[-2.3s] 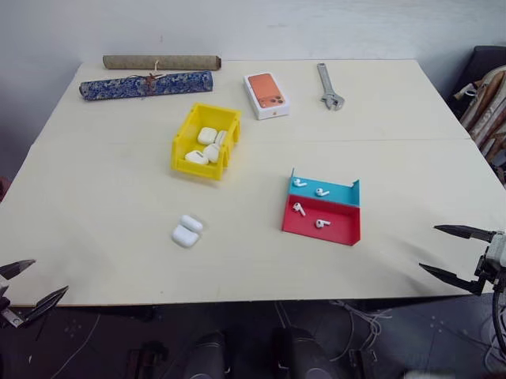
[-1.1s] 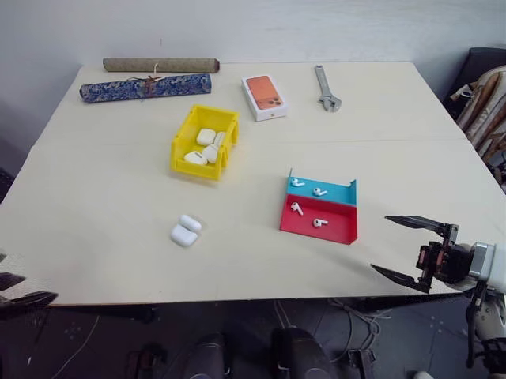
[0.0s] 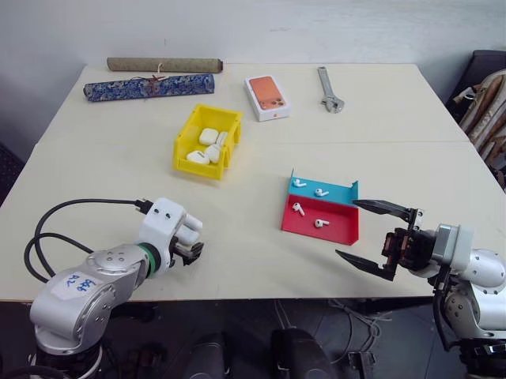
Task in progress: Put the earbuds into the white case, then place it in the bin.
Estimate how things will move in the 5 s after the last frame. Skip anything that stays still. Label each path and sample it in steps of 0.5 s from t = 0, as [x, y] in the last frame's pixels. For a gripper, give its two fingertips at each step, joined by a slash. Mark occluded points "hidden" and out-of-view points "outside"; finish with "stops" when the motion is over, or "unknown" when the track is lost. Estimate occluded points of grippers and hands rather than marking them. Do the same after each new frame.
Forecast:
white earbud case: [187, 231] [191, 230] [195, 230] [194, 215] [232, 215] [265, 227] [261, 228] [253, 230] stops
left gripper: [176, 231]/[202, 244] [180, 229]/[206, 241] [185, 228]/[209, 238] [185, 209]/[208, 226] [225, 203]/[246, 235] [259, 212]/[278, 250] [256, 214]/[275, 249] [248, 218]/[266, 251] stops
right gripper: [352, 201]/[335, 250] [361, 212]/[344, 258] [360, 210]/[342, 257] [352, 195]/[333, 243] [391, 213]/[369, 250] [403, 220]/[384, 252] [348, 212]/[340, 234] [318, 213]/[315, 232] [317, 214]/[316, 232] stops

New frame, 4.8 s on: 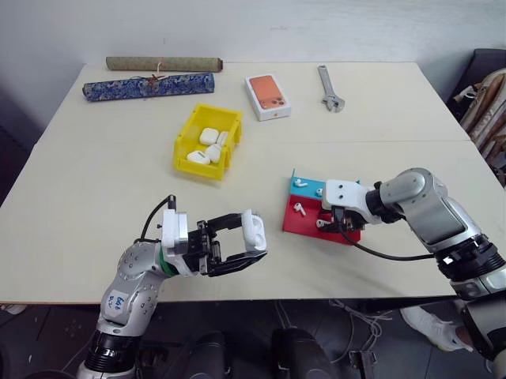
white earbud case: [254, 231] [253, 230] [253, 224] [254, 211] [265, 188] [276, 182] [276, 184] [277, 187] stops
white earbud: [323, 223] [321, 222] [321, 211] [322, 187] [309, 144] [283, 157] [282, 167] [266, 160] [278, 162] [285, 166] [284, 174]
left gripper: [248, 218]/[267, 252] [248, 217]/[267, 251] [248, 212]/[268, 245] [250, 200]/[271, 233] [259, 178]/[282, 210] [269, 174]/[292, 206] [269, 177]/[293, 207] [269, 179]/[296, 208] stops
right gripper: [319, 215]/[318, 230] [319, 216]/[317, 227] [319, 206]/[317, 215] [321, 182]/[318, 191] [306, 137]/[301, 150] [280, 148]/[274, 163] [278, 159]/[273, 173] [263, 152]/[259, 167] [275, 154]/[270, 168] [282, 156]/[278, 171] [297, 154]/[288, 187]

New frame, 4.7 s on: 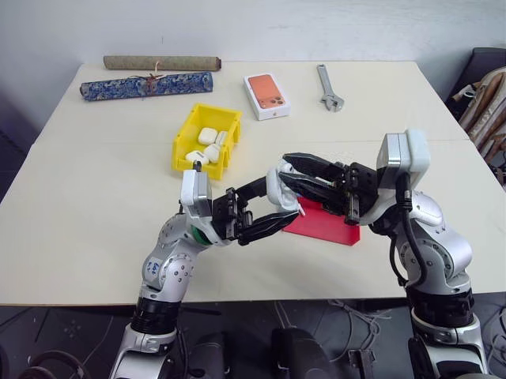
white earbud case: [281, 189] [279, 186] [246, 201] [247, 202] [247, 203] [246, 203] [245, 202] [245, 200] [246, 196] [247, 191] [254, 177]
white earbud: [285, 169] [284, 177] [250, 193] [251, 193] [251, 194] [249, 195] [248, 194] [248, 192] [249, 187] [251, 182] [258, 168]
white earbud: hidden [322, 193] [322, 193] [322, 193] [322, 193] [322, 193] [322, 193] [323, 183] [327, 160] [331, 137] [321, 122]
left gripper: [275, 181]/[299, 211] [272, 178]/[297, 207] [240, 193]/[263, 220] [241, 194]/[264, 220] [242, 195]/[265, 221] [240, 195]/[263, 222] [238, 195]/[262, 221] [238, 192]/[262, 219] [239, 187]/[264, 214] [240, 182]/[266, 210] [247, 170]/[274, 197]
right gripper: [283, 156]/[278, 174] [307, 152]/[295, 196] [449, 241]/[421, 261] [395, 212]/[379, 228] [341, 183]/[338, 195] [325, 182]/[325, 193] [320, 185]/[320, 195] [321, 178]/[320, 187] [326, 155]/[325, 164] [331, 132]/[329, 141] [321, 116]/[318, 127]

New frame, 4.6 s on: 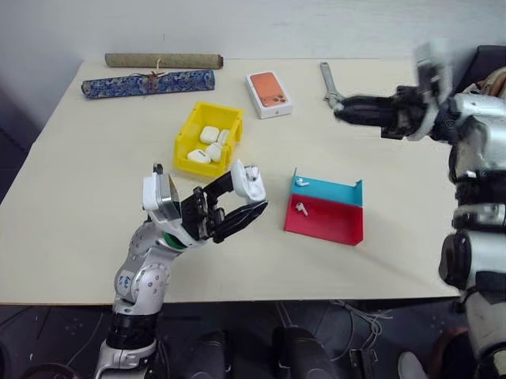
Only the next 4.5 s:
white earbud case: [248, 182] [256, 176] [263, 169] [269, 163] [264, 169] [267, 196] [268, 205] [252, 207] [183, 127] [207, 131]
white earbud: [252, 173] [259, 167] [266, 161] [272, 156] [267, 161] [270, 185] hidden hidden hidden hidden
white earbud: [338, 107] [317, 126] [295, 144] [277, 159] [271, 172] [274, 197] hidden hidden hidden hidden
left gripper: [242, 174]/[268, 202] [249, 168]/[275, 195] [255, 162]/[282, 189] [261, 157]/[288, 183] [256, 162]/[282, 188] [261, 183]/[279, 213] [264, 191]/[279, 221] [249, 194]/[262, 221] [173, 124]/[197, 133] [202, 118]/[228, 129]
right gripper: [338, 102]/[334, 114] [317, 120]/[314, 131] [296, 138]/[293, 148] [279, 152]/[276, 161] [301, 173]/[304, 191] [312, 182]/[312, 198] [303, 206]/[302, 215] [310, 215]/[309, 222] [409, 171]/[368, 206] [412, 182]/[372, 214]

